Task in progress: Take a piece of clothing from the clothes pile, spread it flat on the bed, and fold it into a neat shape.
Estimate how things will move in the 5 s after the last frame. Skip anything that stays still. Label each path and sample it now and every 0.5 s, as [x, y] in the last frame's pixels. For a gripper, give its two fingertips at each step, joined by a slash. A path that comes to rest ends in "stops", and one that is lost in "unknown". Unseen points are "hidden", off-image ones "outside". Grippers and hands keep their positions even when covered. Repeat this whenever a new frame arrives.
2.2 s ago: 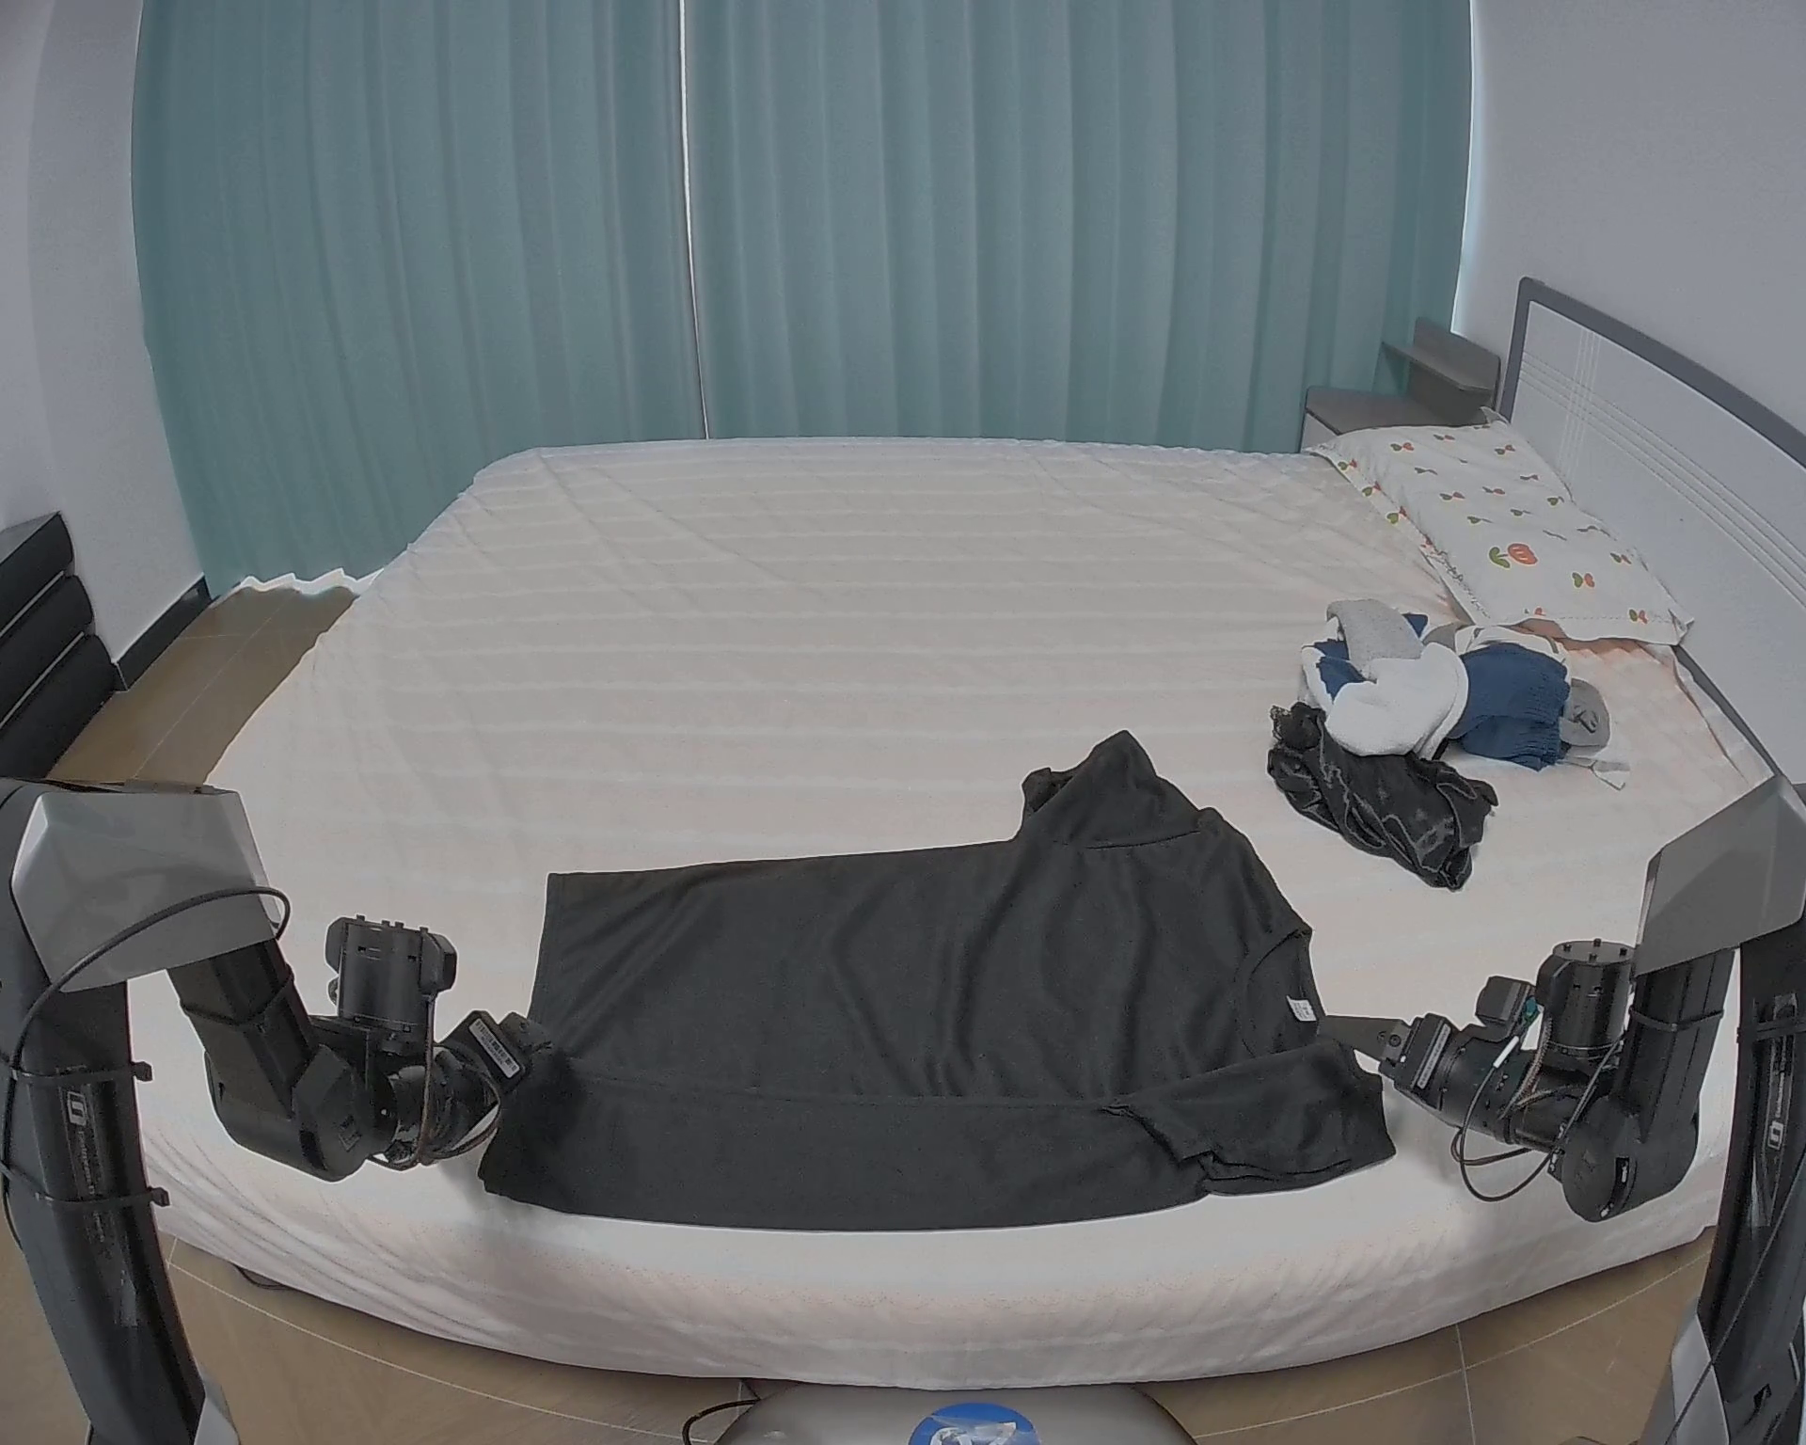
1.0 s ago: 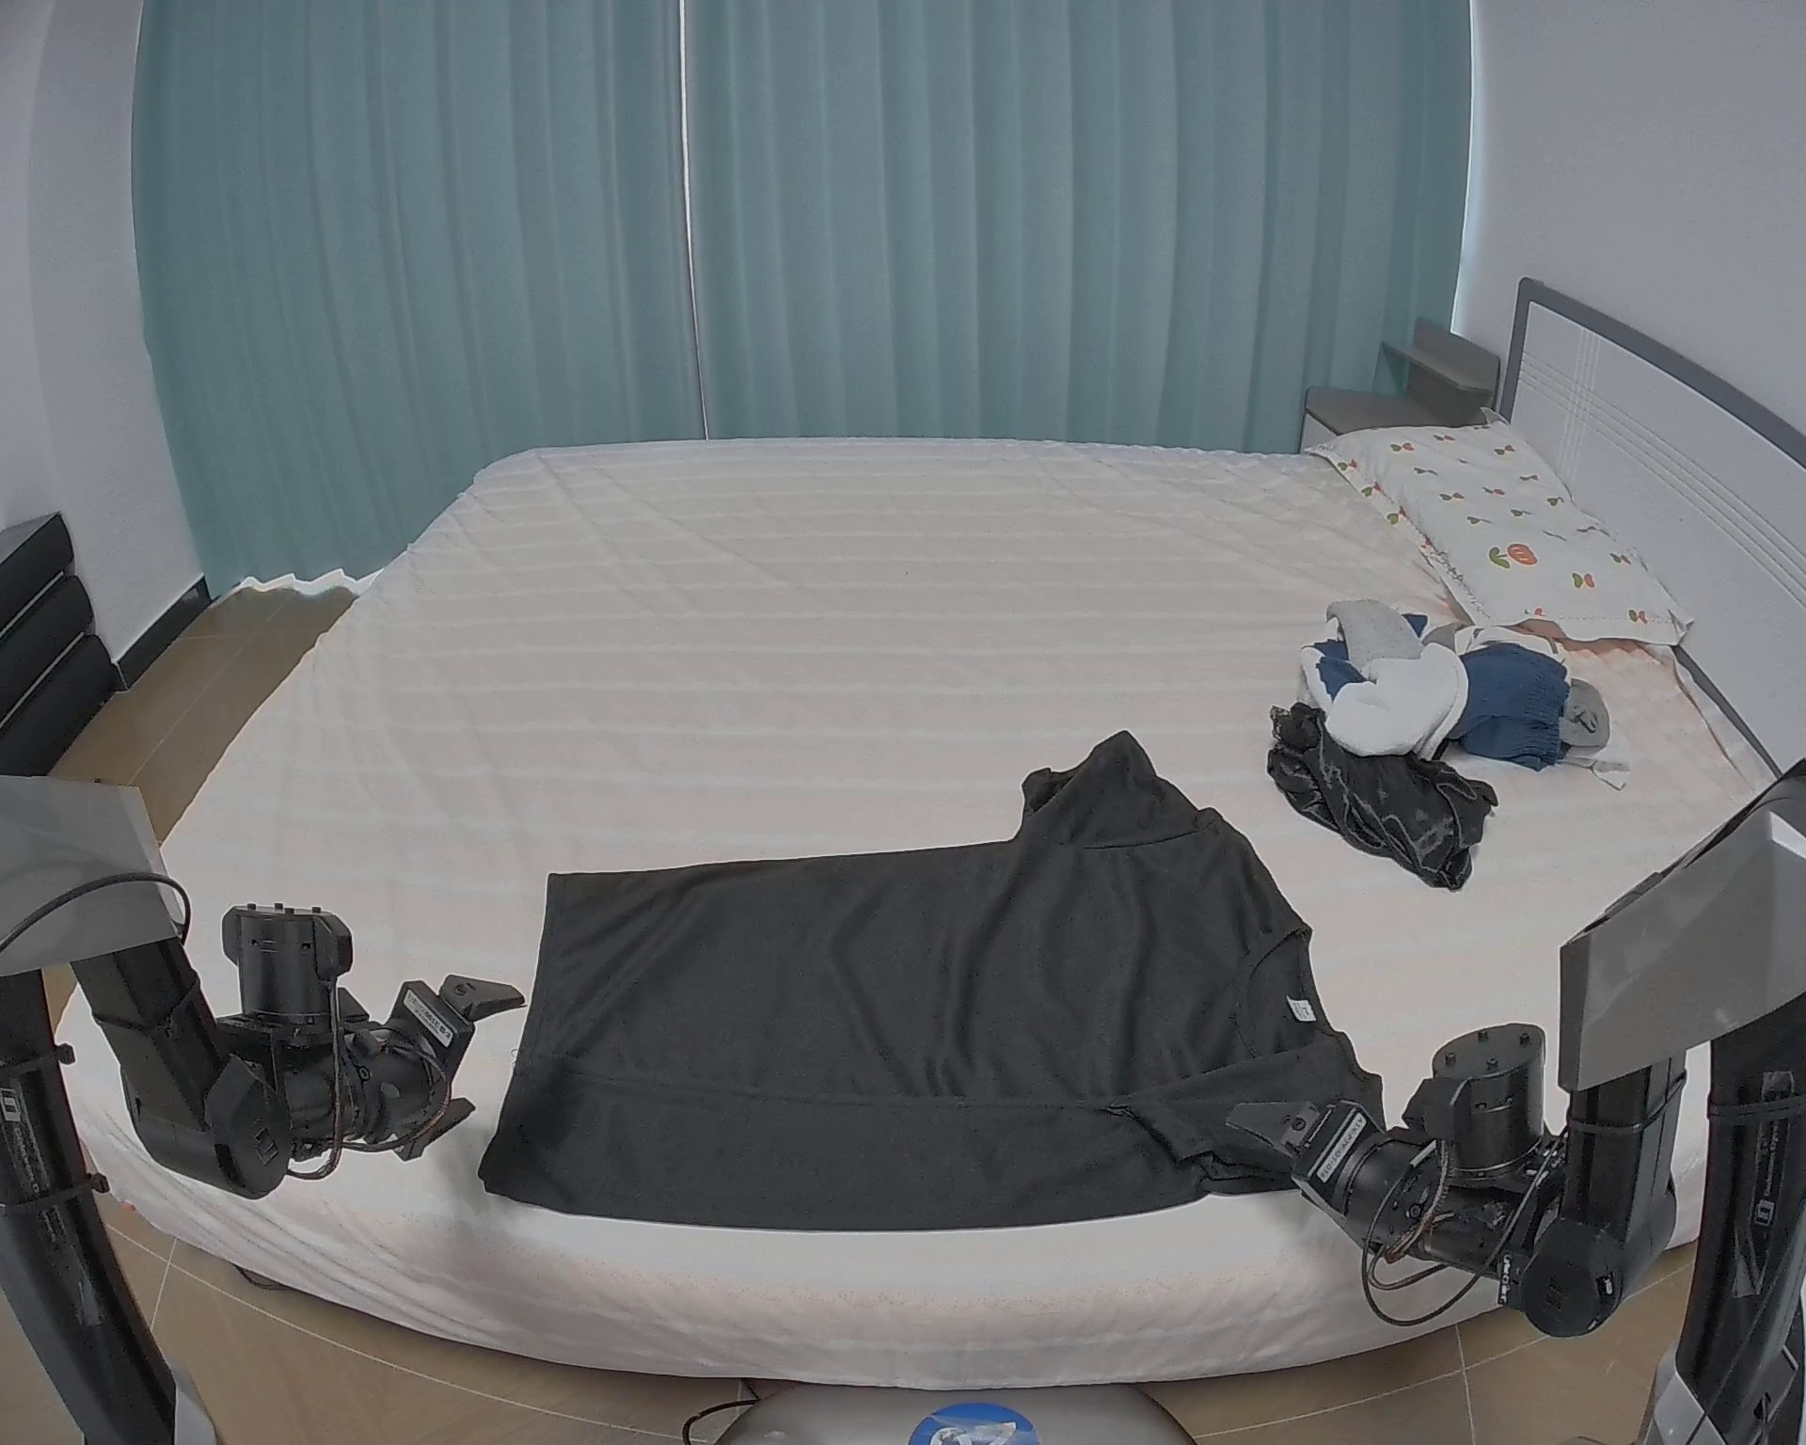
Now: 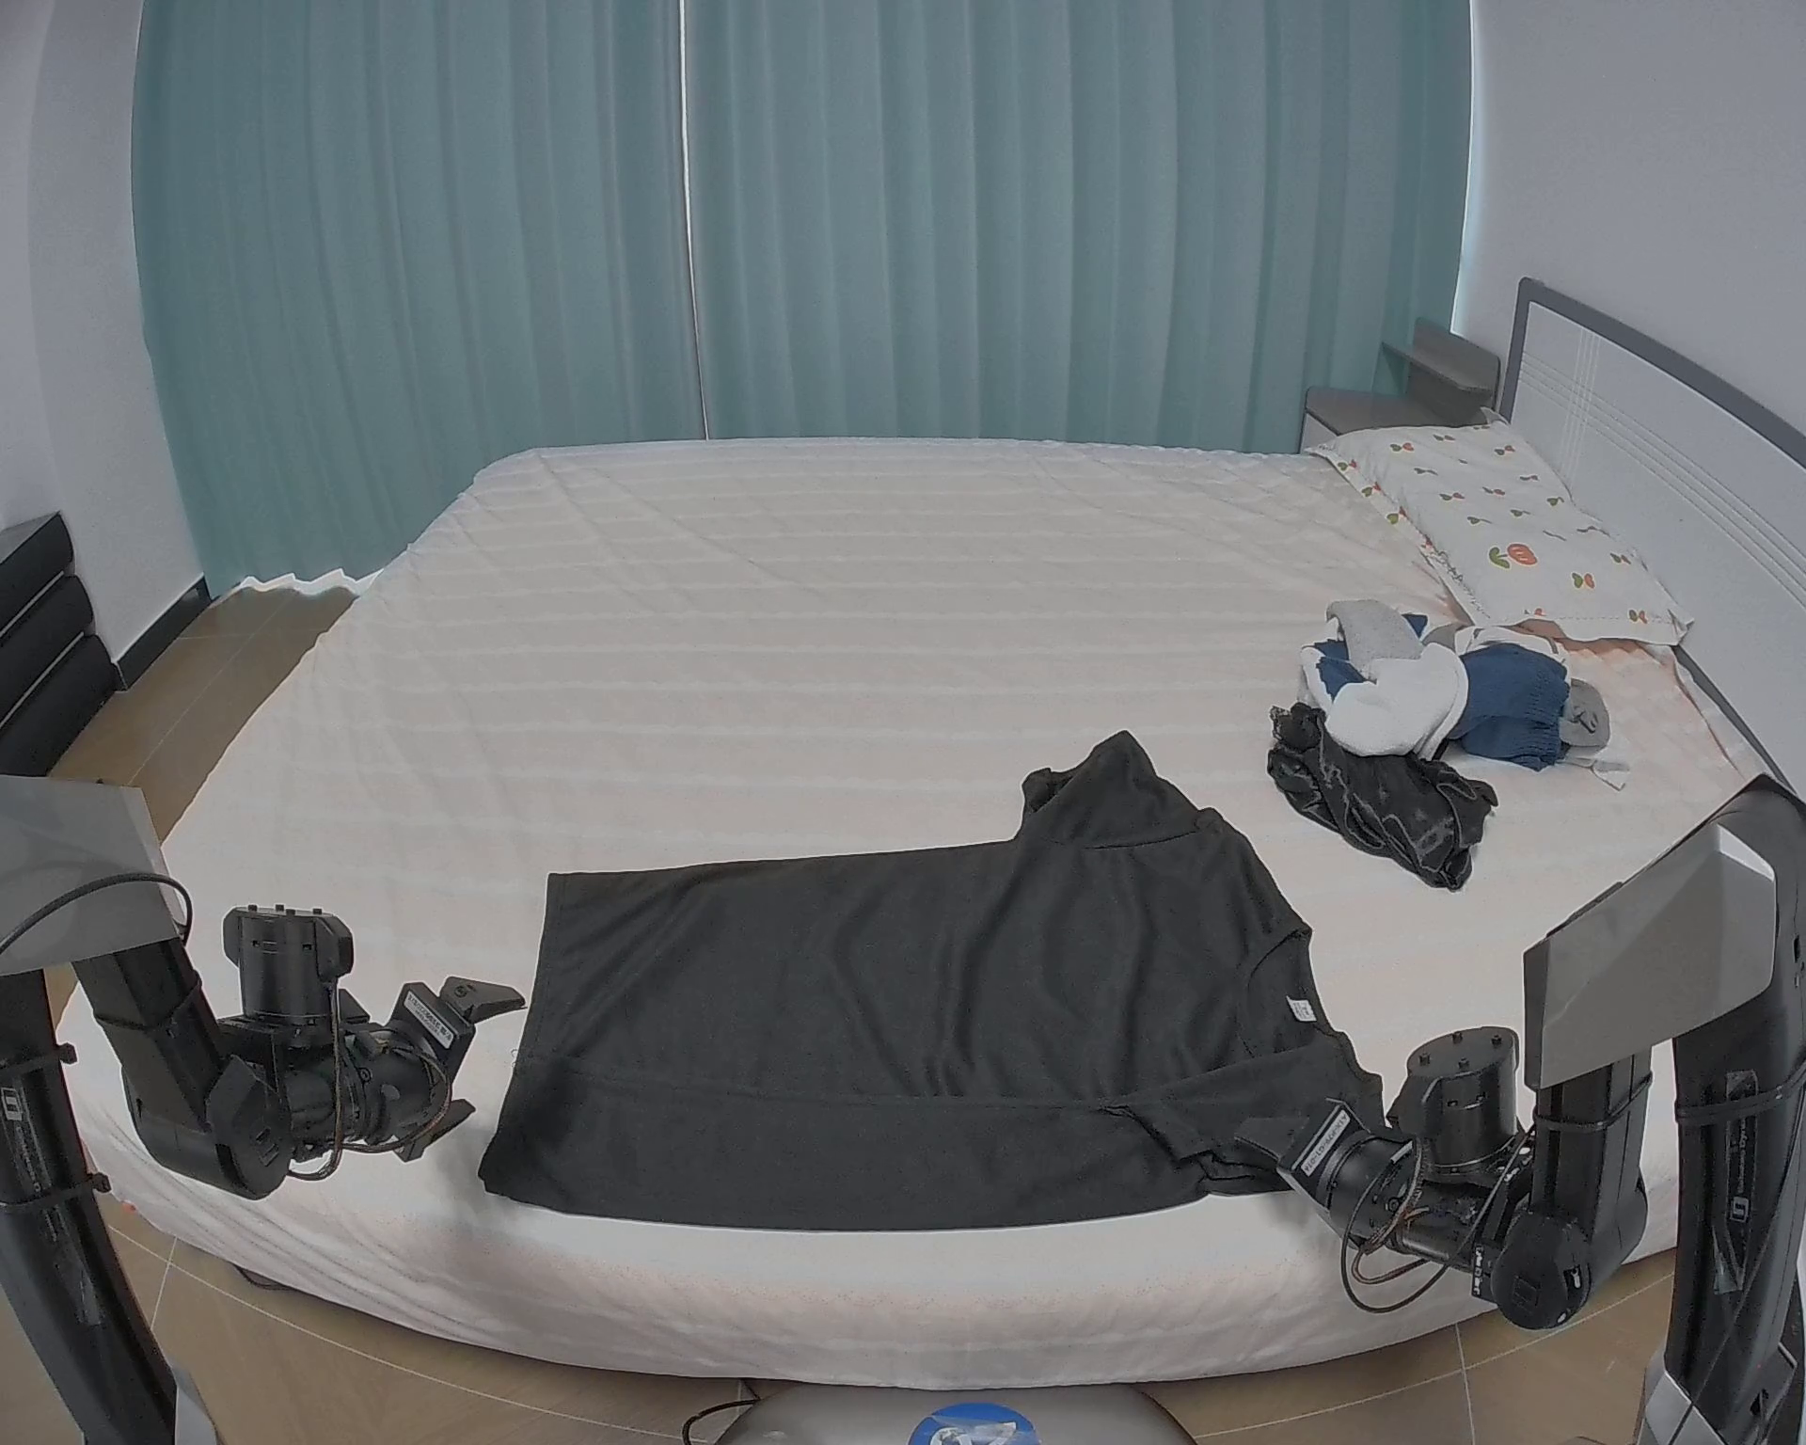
robot's right gripper: [1248, 1121]/[1287, 1166] [1270, 1142]/[1273, 1147] [1236, 1114]/[1303, 1187] [1257, 1120]/[1298, 1167] [1279, 1145]/[1283, 1149] [1262, 1124]/[1325, 1189] [1318, 1045]/[1389, 1110] [1286, 989]/[1354, 1055] [1286, 1012]/[1327, 1052] [1329, 1029]/[1333, 1034] [1314, 970]/[1374, 1039]

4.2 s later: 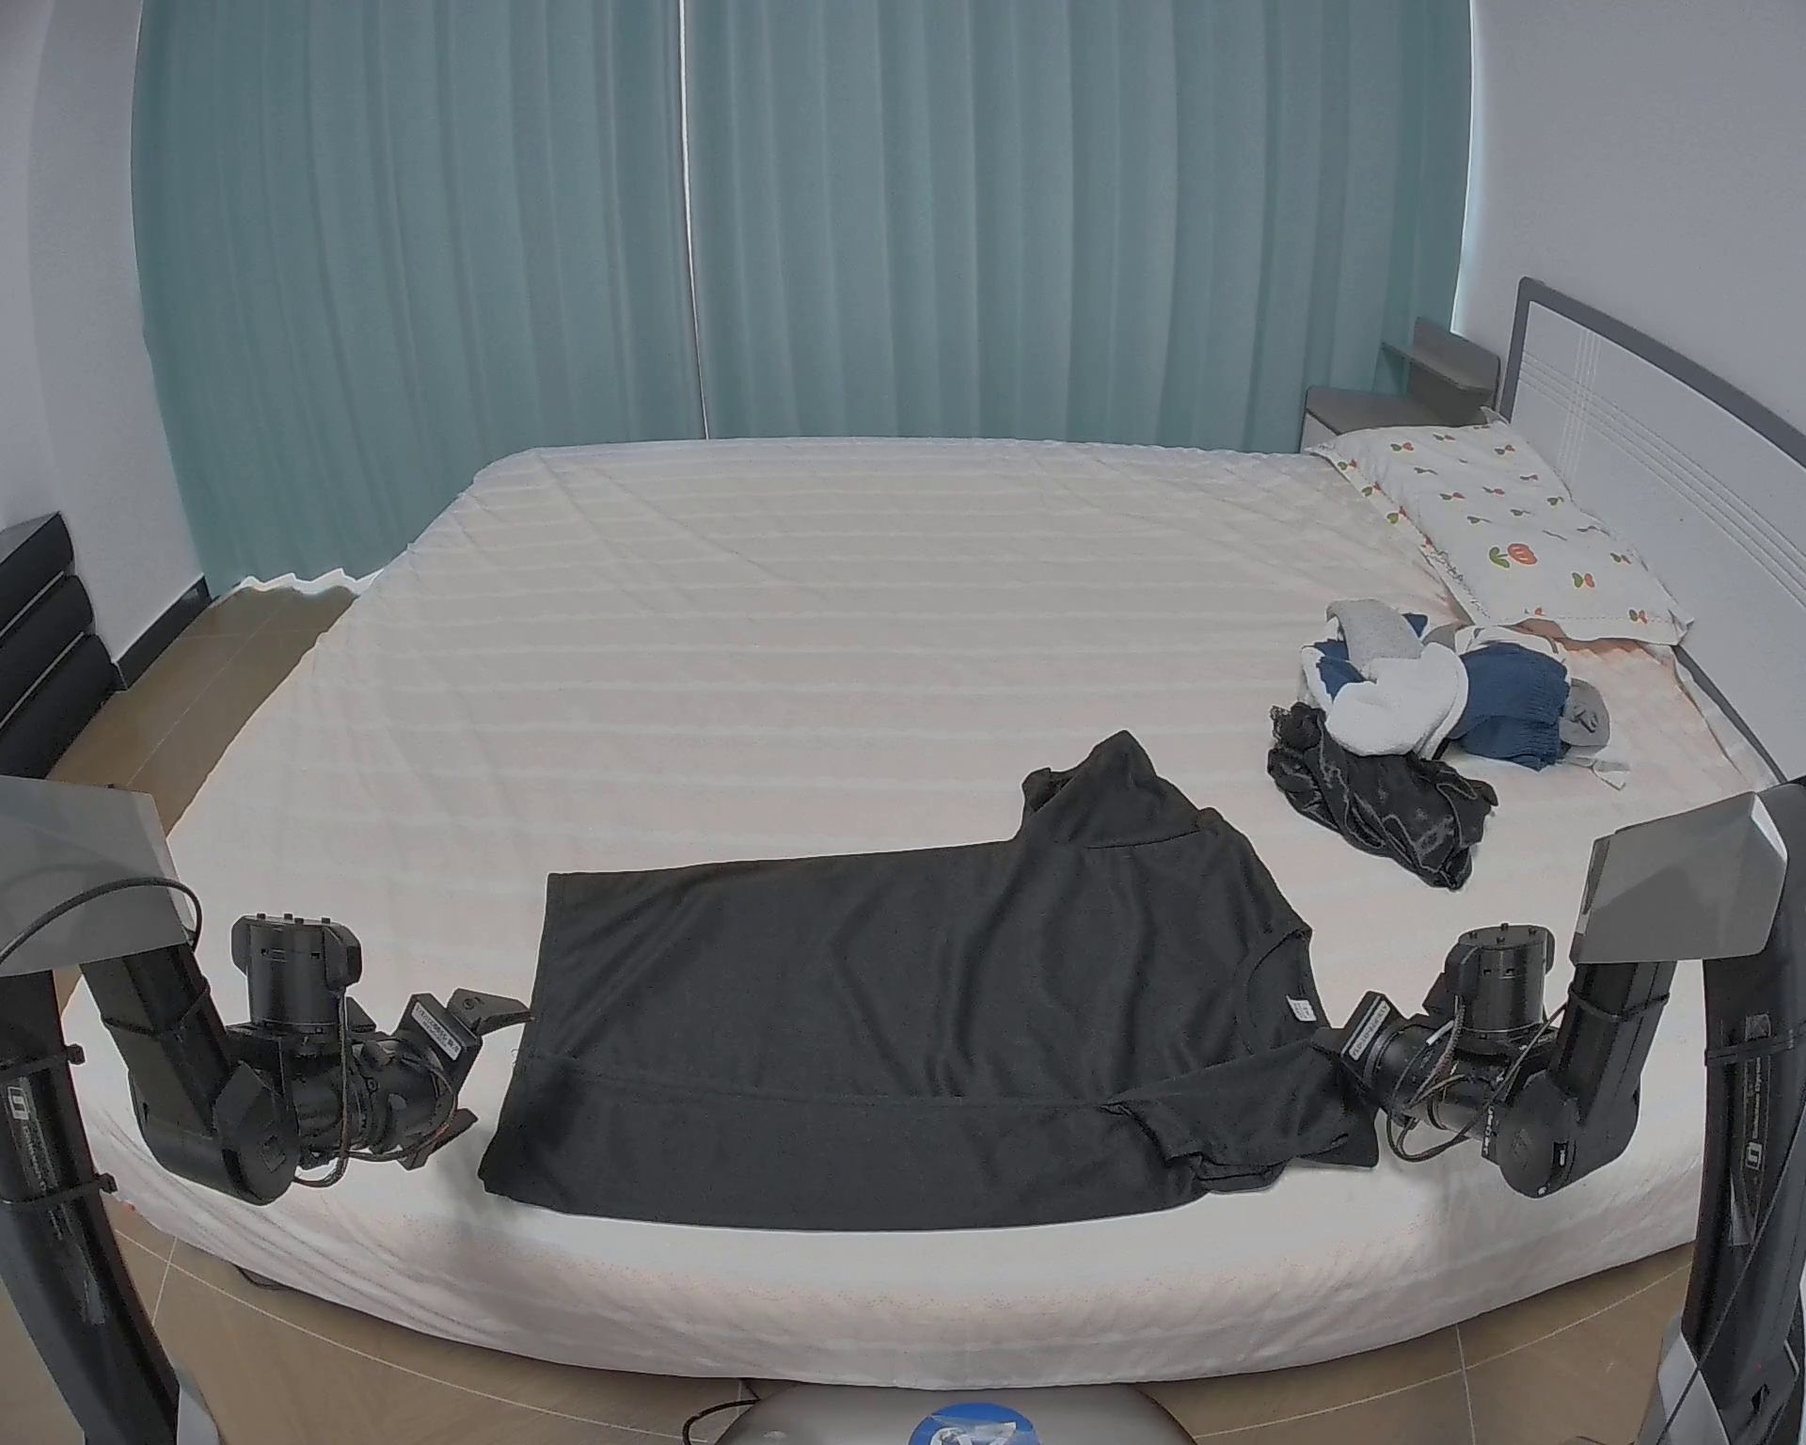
black T-shirt: [948, 1019] [948, 1019] [948, 1019] [948, 1019] [948, 1019] [948, 1019] [948, 1019] [947, 1024] [944, 1053] [943, 1074] [943, 1075]
robot's left gripper: [474, 1112]/[526, 1011] [473, 1115]/[527, 1017] [473, 1116]/[527, 1018] [473, 1116]/[527, 1018] [473, 1116]/[527, 1018] [473, 1115]/[527, 1018] [474, 1113]/[527, 1015] [468, 1108]/[520, 1008] [469, 1105]/[520, 1003] [469, 1095]/[519, 993] [473, 1027]/[526, 925]
robot's right gripper: [1321, 1030]/[1325, 1034] [1317, 1007]/[1353, 1047] [1275, 976]/[1340, 1042] [1248, 1061]/[1323, 1120] [1258, 1032]/[1334, 1089] [1140, 1058]/[1229, 1103] [1106, 1122]/[1196, 1163] [1193, 1041]/[1267, 1105] [1259, 1015]/[1324, 1087] stops

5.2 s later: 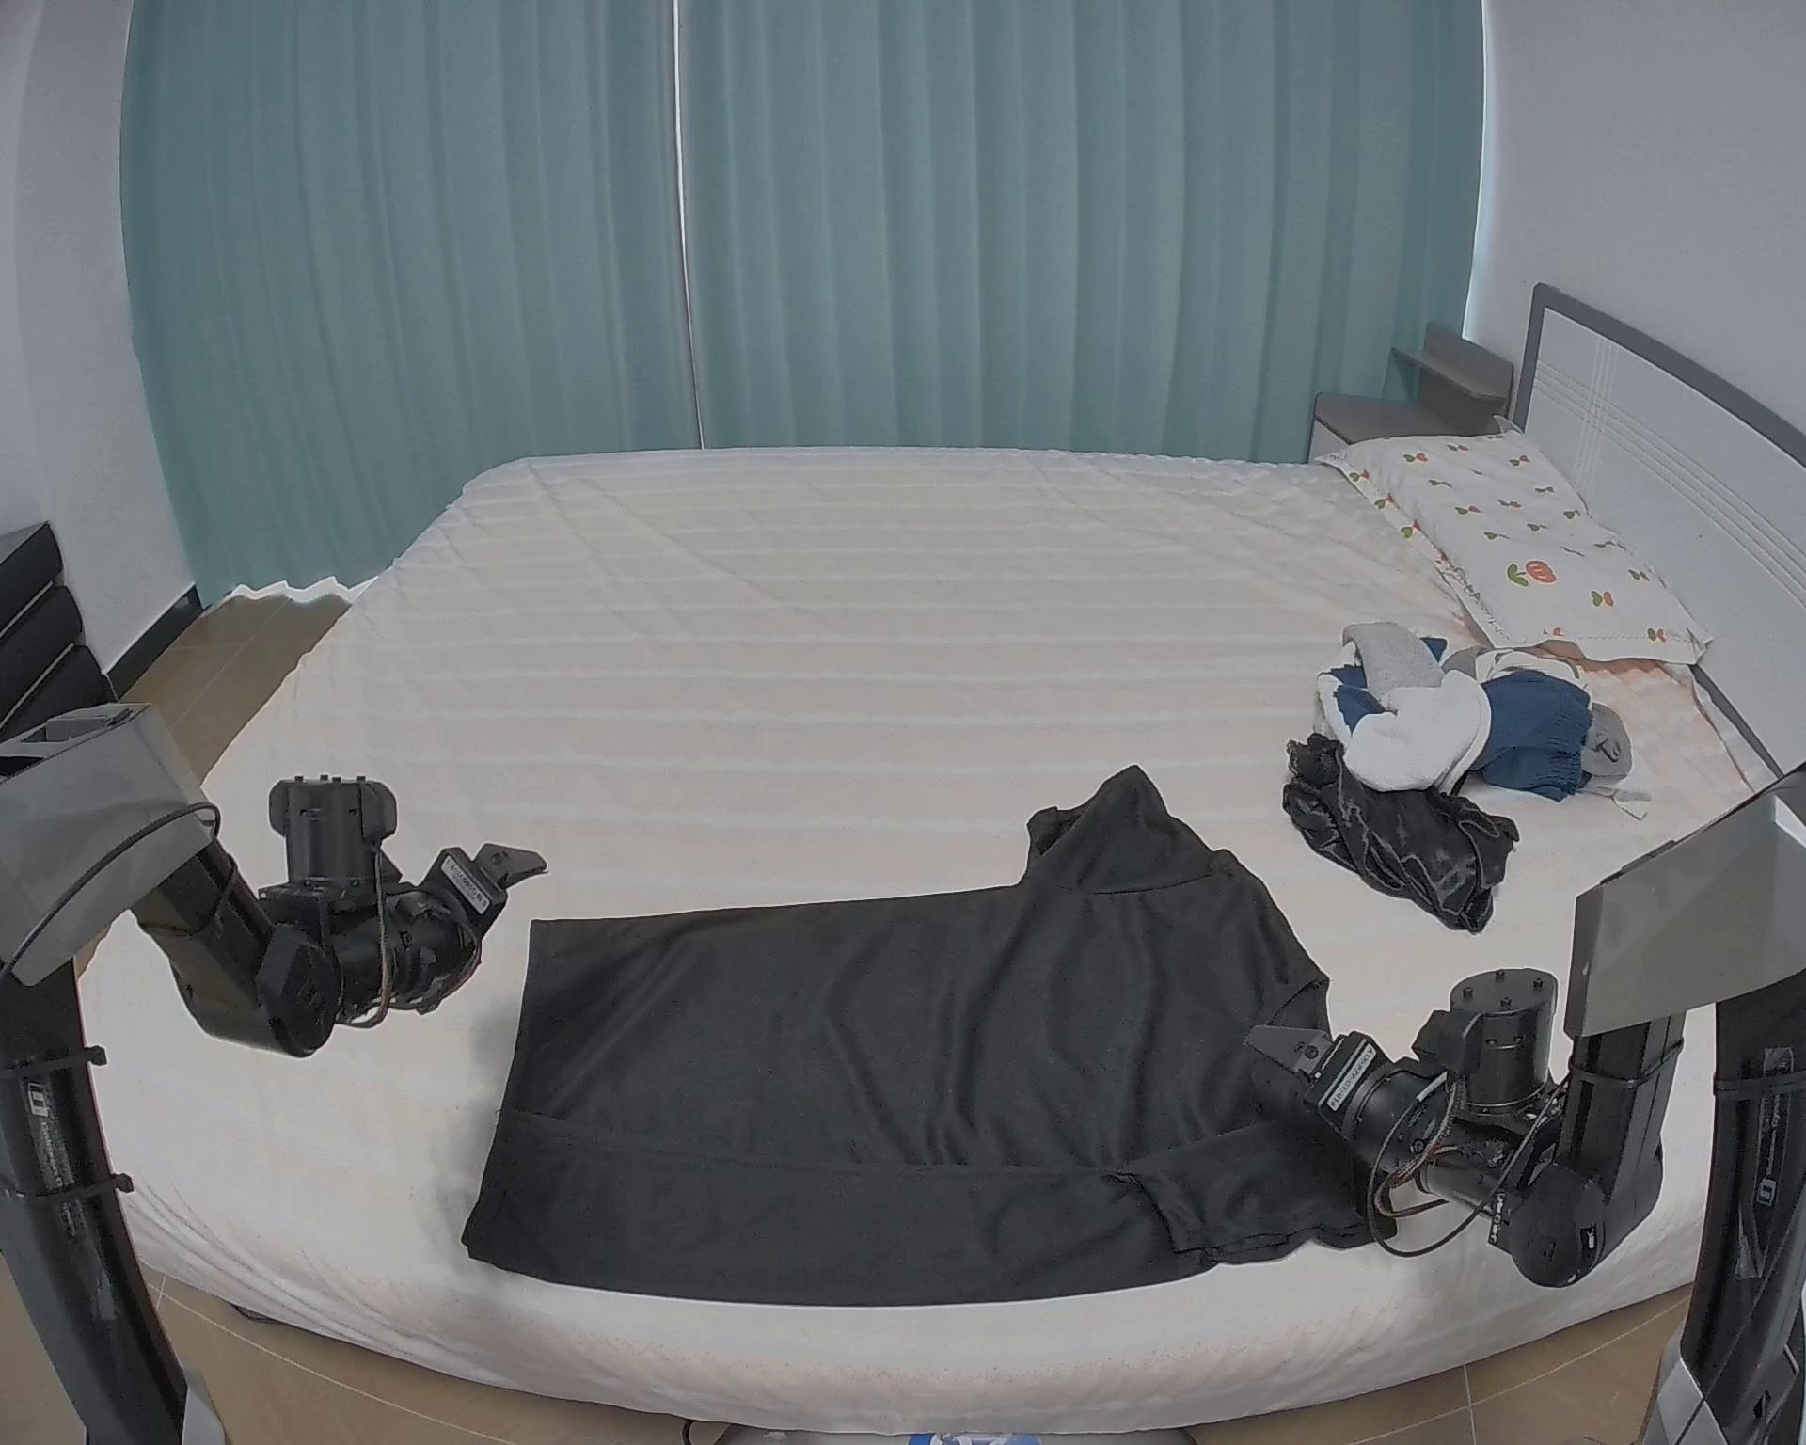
robot's left gripper: [480, 954]/[544, 863] [516, 888]/[589, 819] [520, 906]/[592, 848] [528, 920]/[600, 864] [546, 928]/[596, 891] [565, 939]/[570, 935] [563, 931]/[567, 927] [562, 929]/[566, 925] [562, 928]/[566, 924] [559, 914]/[563, 910] [541, 877]/[545, 872]
robot's right gripper: [1259, 1030]/[1325, 1100] [1252, 1048]/[1321, 1115] [1238, 1066]/[1312, 1126] [1234, 1062]/[1308, 1123] [1237, 1055]/[1310, 1116] [1237, 999]/[1325, 1035] [1194, 831]/[1283, 870] [1183, 806]/[1268, 842] [1190, 832]/[1231, 850] [1235, 815]/[1239, 818] [1253, 792]/[1258, 795]

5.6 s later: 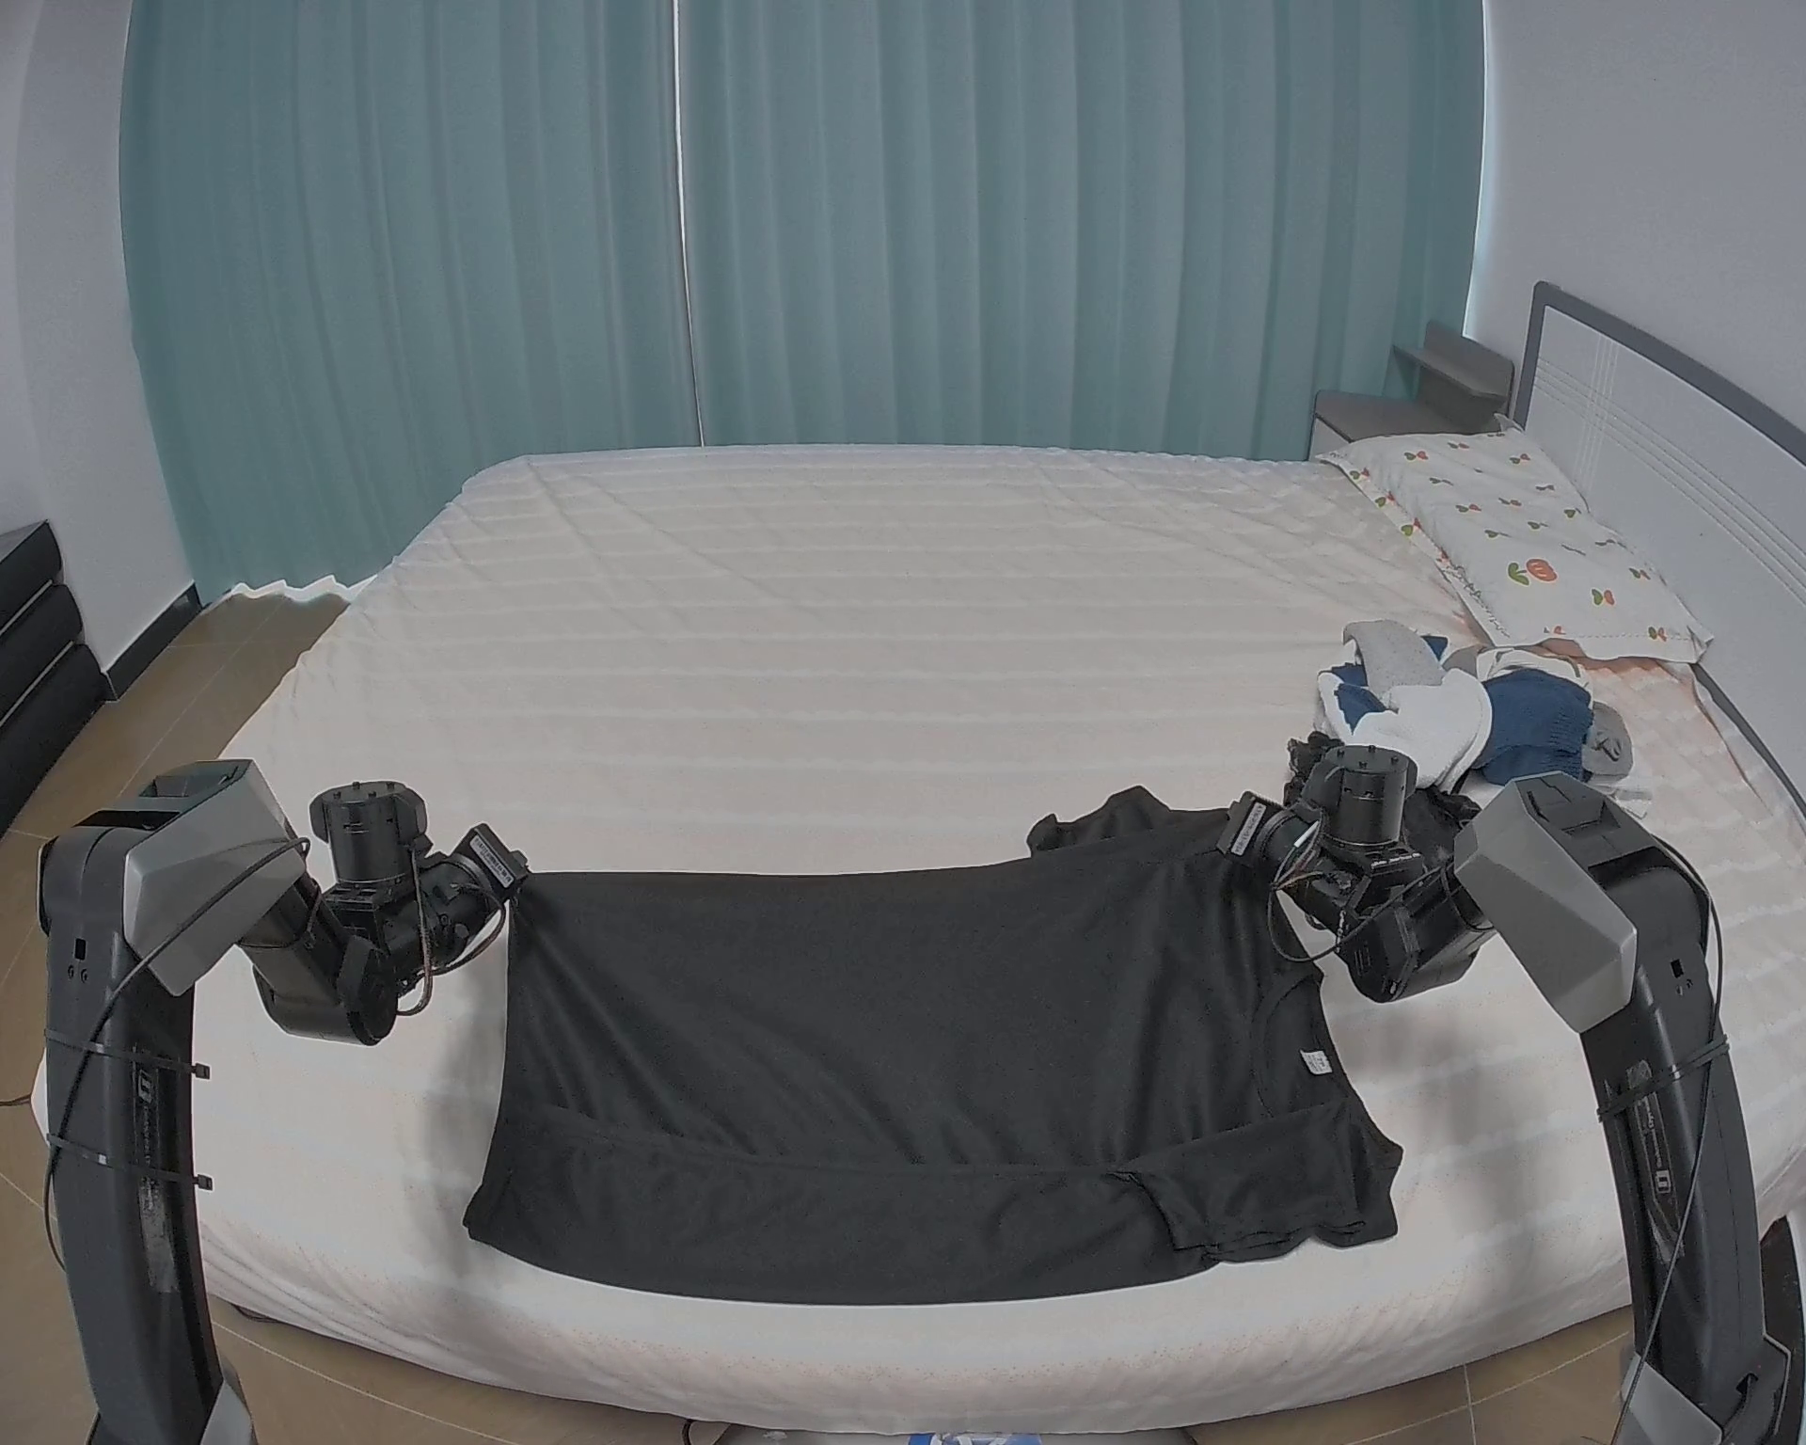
black T-shirt: [931, 1058] [928, 1061] [931, 1067] [928, 1064] [932, 1069] [935, 1080] [937, 1092] [935, 1103] [934, 1115] [934, 1124] [934, 1135]
robot's left gripper: [518, 863]/[522, 858] [509, 861]/[513, 856] [513, 869]/[517, 864] [523, 855]/[527, 850] [514, 857]/[518, 853] [515, 873]/[519, 869] [506, 888]/[509, 884] [502, 898]/[506, 894] [496, 918]/[500, 915] [496, 962]/[500, 961] [497, 1019]/[502, 1018]
robot's right gripper: [1244, 801]/[1249, 803] [1240, 811]/[1245, 813] [1252, 820]/[1257, 823] [1267, 814]/[1271, 817] [1273, 837]/[1277, 840] [1268, 855]/[1272, 857] [1277, 889]/[1281, 892] [1295, 918]/[1299, 921] [1318, 940]/[1322, 942] [1321, 980]/[1325, 982] [1324, 1033]/[1328, 1035]

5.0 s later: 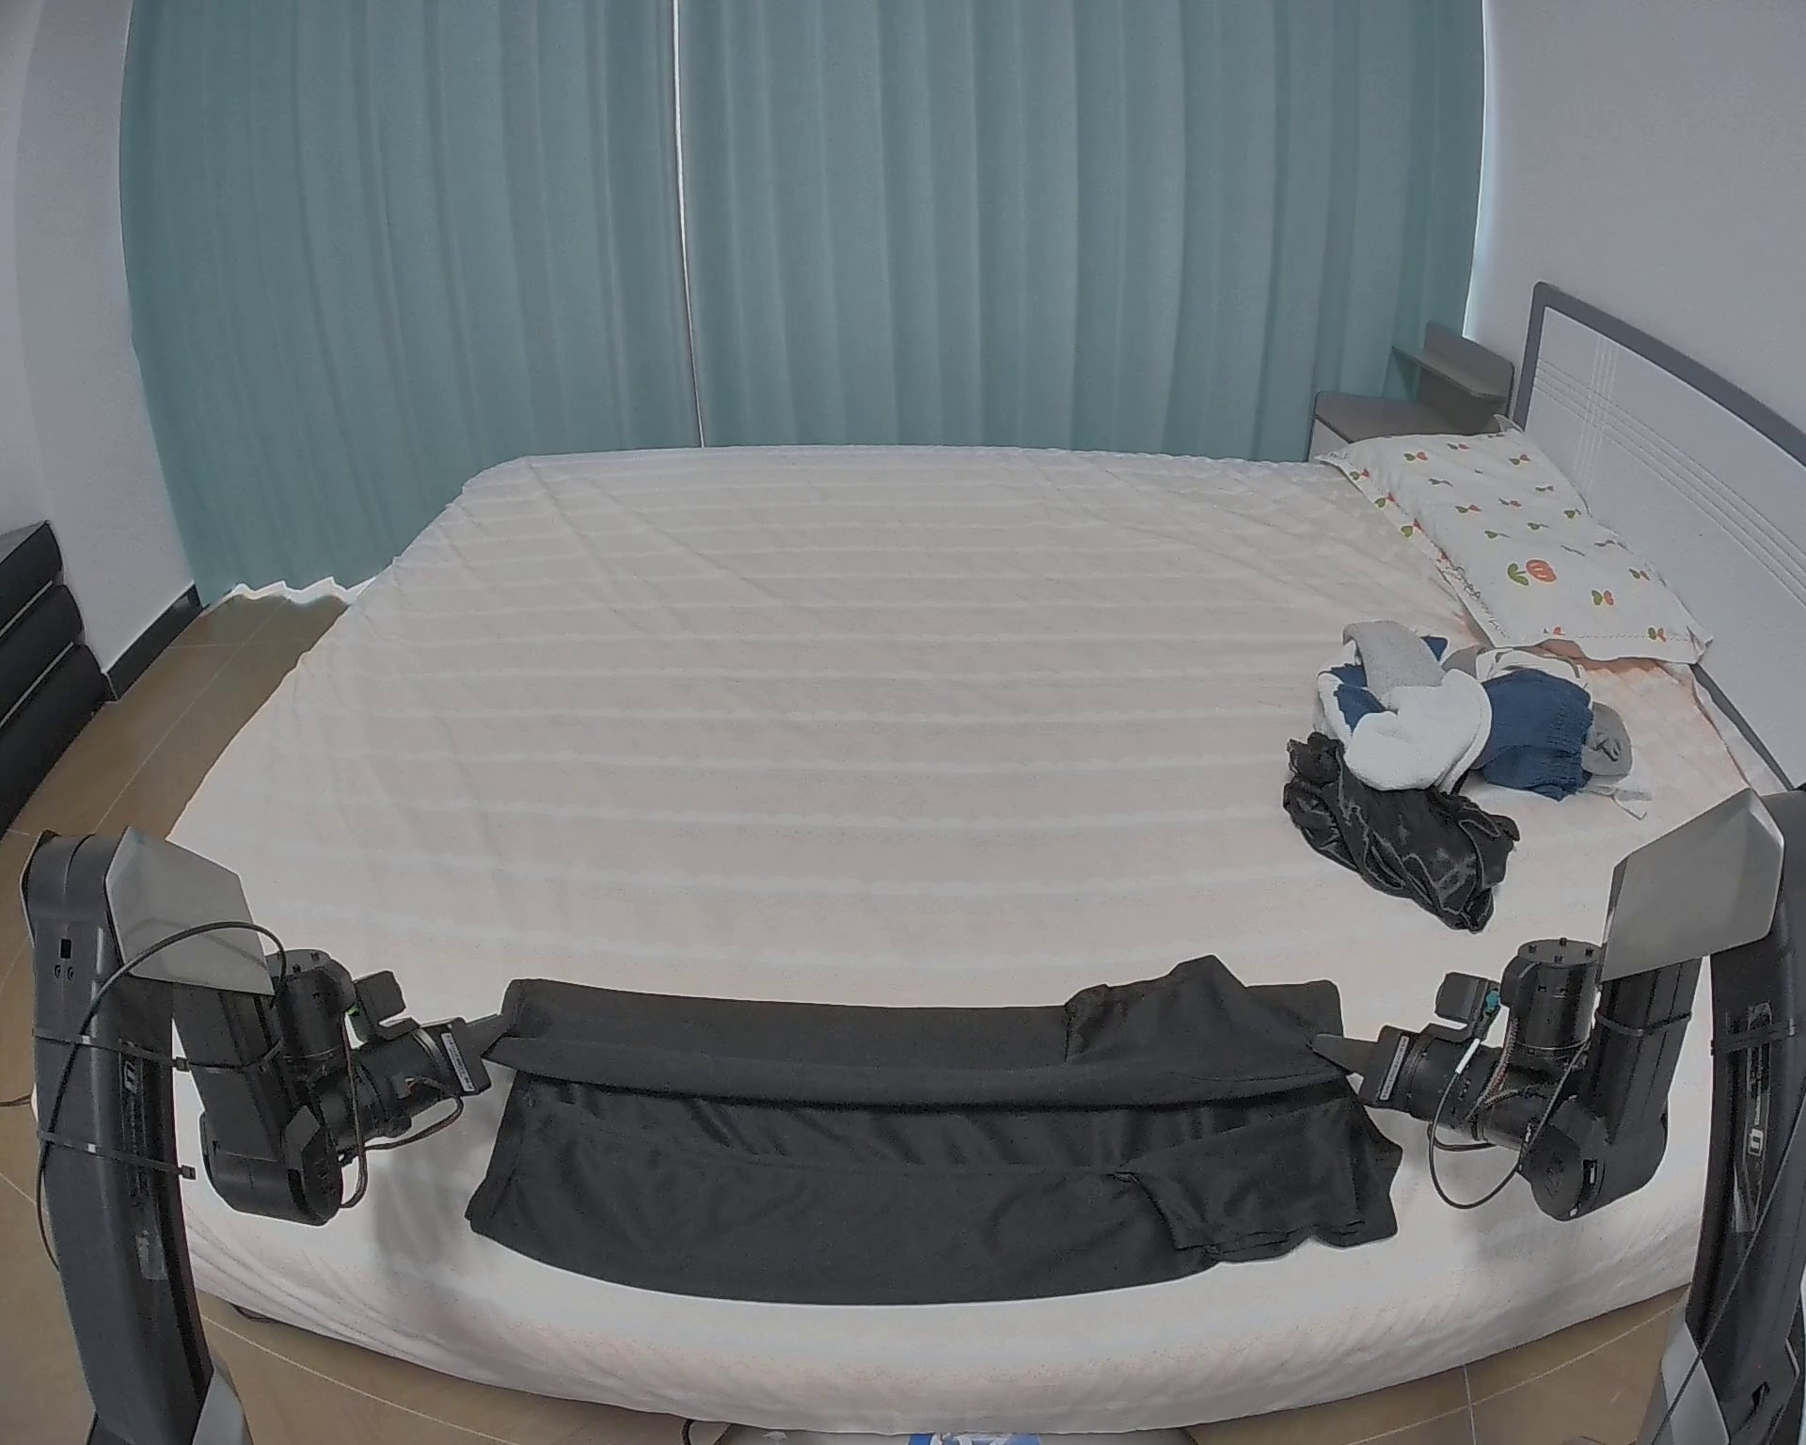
robot's left gripper: [497, 1019]/[502, 1018] [502, 1037]/[507, 1036] [503, 1044]/[508, 1043] [474, 1049]/[541, 1042] [457, 1037]/[528, 1020] [475, 1031]/[539, 974] [493, 986]/[556, 920] [522, 989]/[555, 957] [530, 980]/[534, 976] stops
robot's right gripper: [1324, 1033]/[1328, 1035] [1322, 1063]/[1327, 1063] [1319, 1090]/[1323, 1090] [1313, 1092]/[1324, 1091] [1319, 1020]/[1381, 1035] [1312, 973]/[1359, 1019] [1294, 966]/[1340, 1019] [1289, 962]/[1336, 1014] [1289, 958]/[1340, 1010] [1293, 962]/[1345, 1013] [1316, 978]/[1319, 980]

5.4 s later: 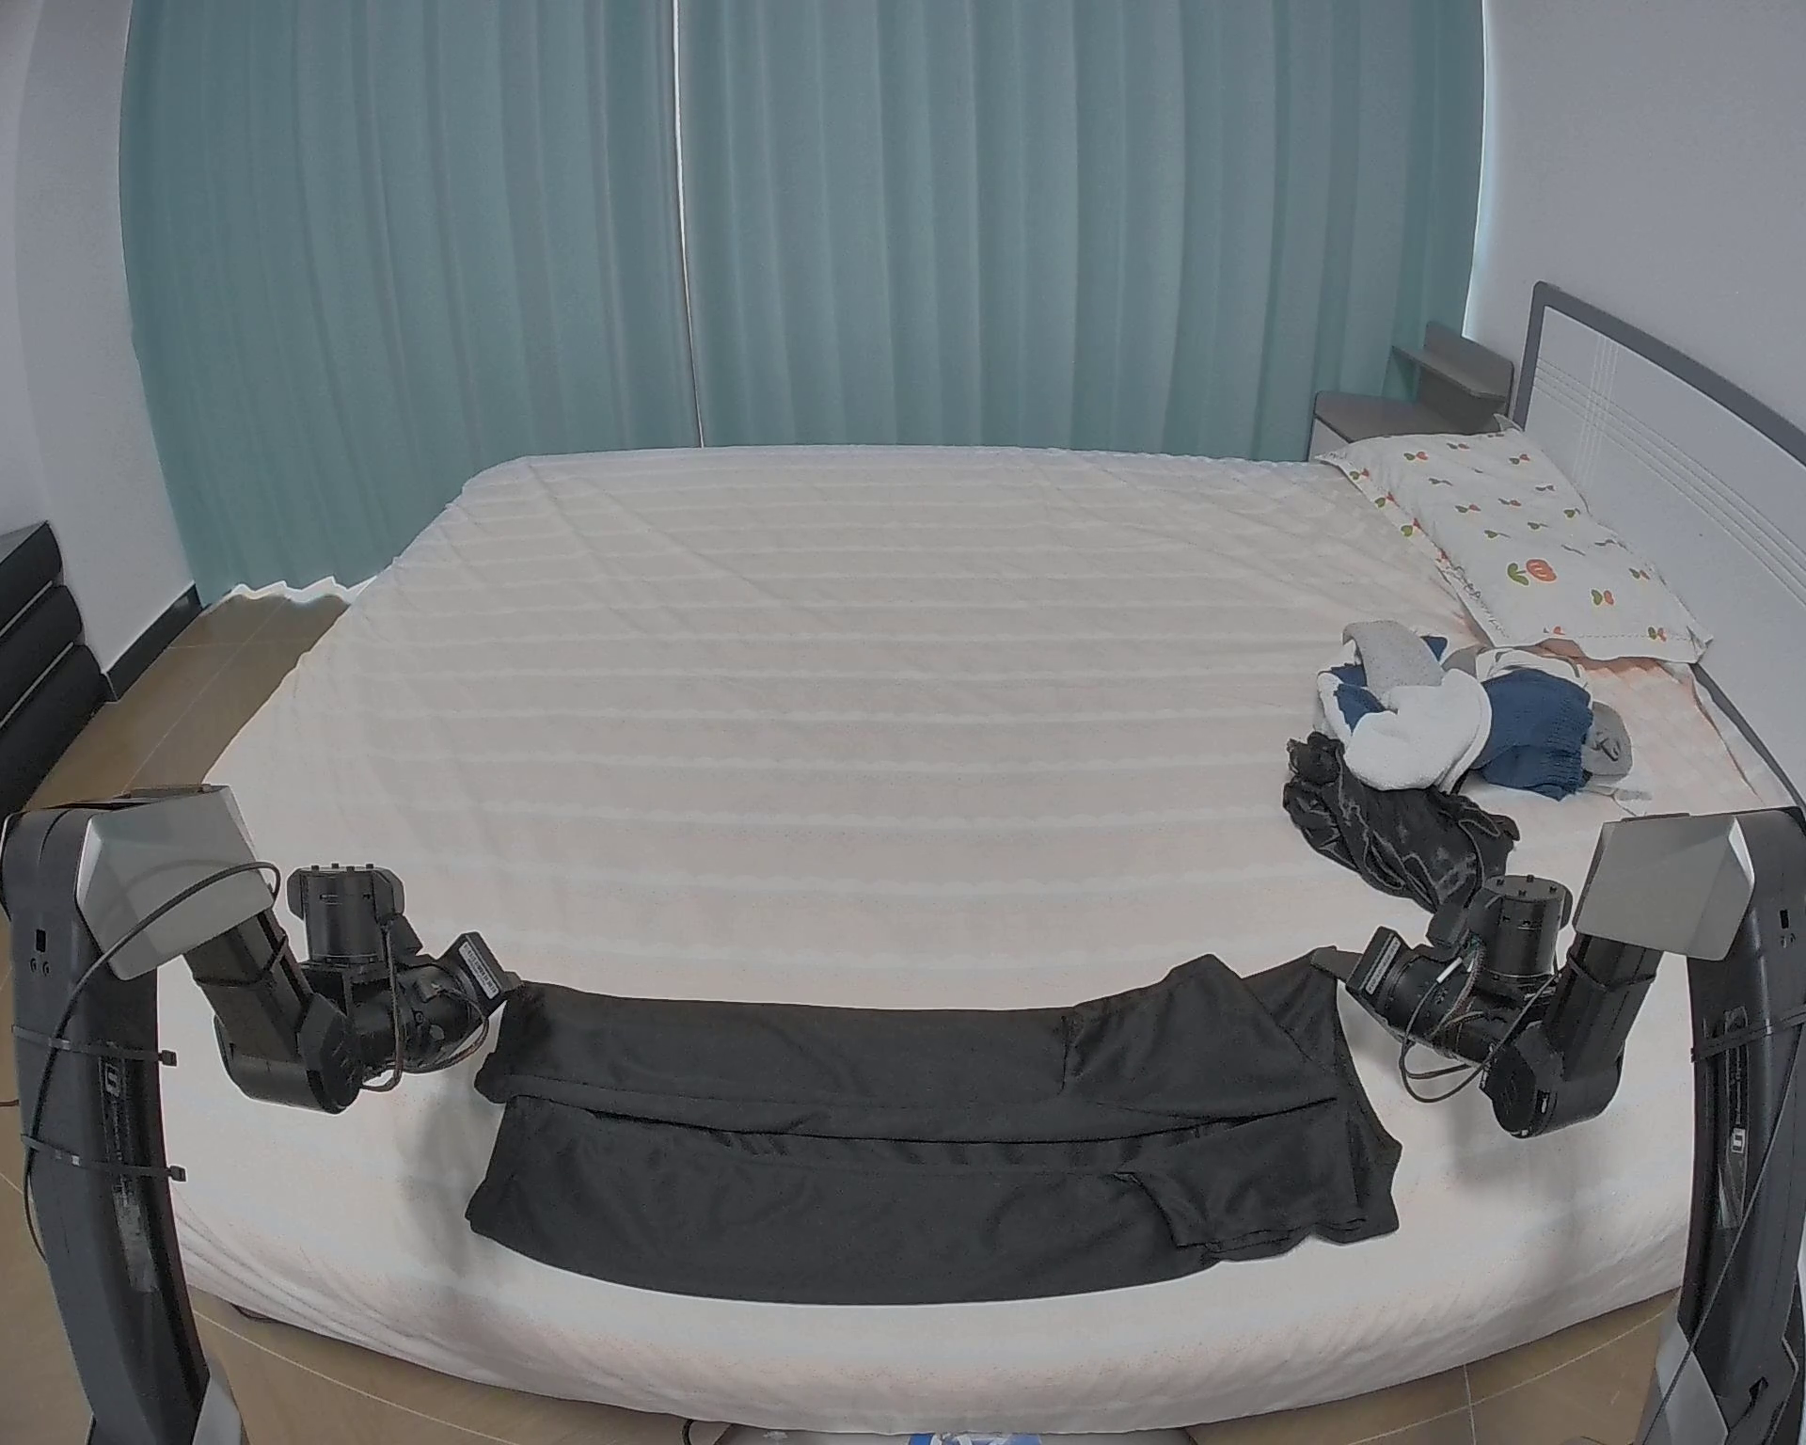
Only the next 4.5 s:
black T-shirt: [937, 1135] [938, 1130] [939, 1126] [940, 1123] [940, 1106] [940, 1088] stops
robot's left gripper: [518, 983]/[521, 979] [503, 980]/[507, 977] [498, 976]/[510, 964] [465, 997]/[530, 929] [449, 1093]/[514, 1016] [461, 1165]/[533, 1087] [476, 1156]/[562, 1087] [493, 1159]/[499, 1155] [475, 1176]/[490, 1167] [437, 1167]/[514, 1090]
robot's right gripper: [1324, 949]/[1326, 952] [1333, 918]/[1336, 921] [1329, 917]/[1332, 921] [1328, 887]/[1377, 948] [1340, 950]/[1388, 1024] [1343, 997]/[1390, 1076] [1337, 1019]/[1384, 1096] [1338, 1019]/[1385, 1096] [1342, 1012]/[1389, 1090] [1302, 969]/[1357, 1050]

